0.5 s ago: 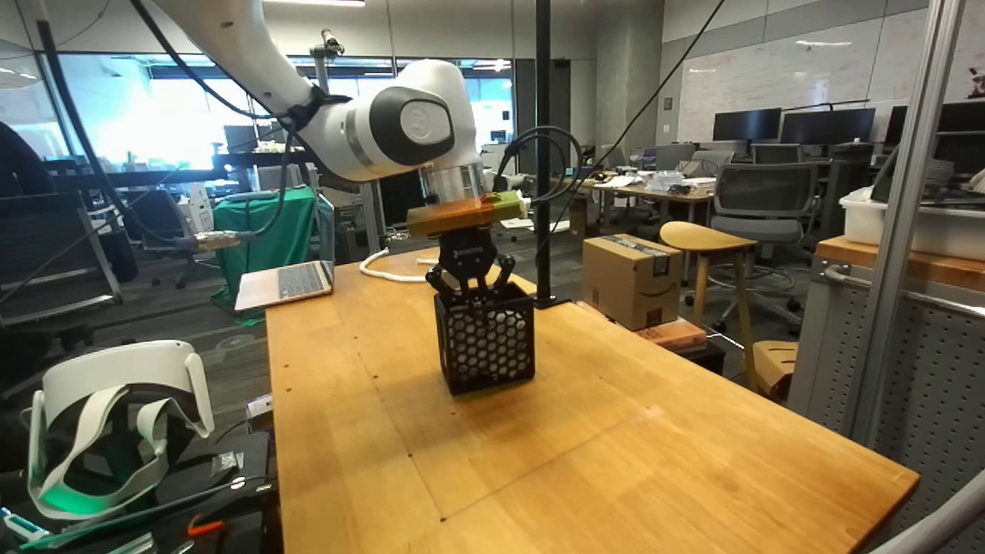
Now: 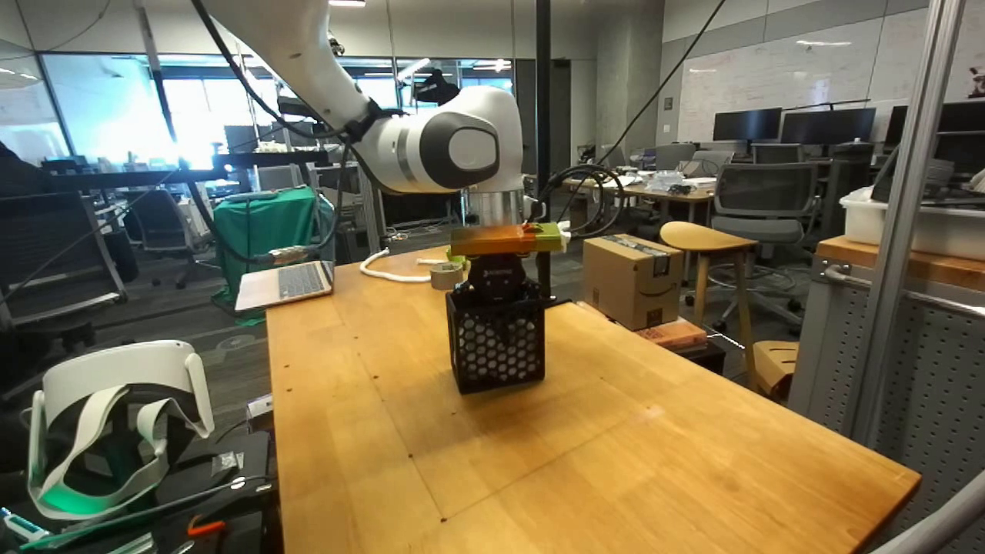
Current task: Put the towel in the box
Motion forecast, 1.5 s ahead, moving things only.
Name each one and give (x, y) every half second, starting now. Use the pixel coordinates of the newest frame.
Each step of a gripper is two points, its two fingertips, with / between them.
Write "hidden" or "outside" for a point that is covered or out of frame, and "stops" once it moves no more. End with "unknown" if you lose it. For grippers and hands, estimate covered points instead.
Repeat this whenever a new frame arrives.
gripper: (505, 345)/(495, 346) (510, 344)/(500, 344) (501, 323)/(491, 325) (477, 280)/(467, 283)

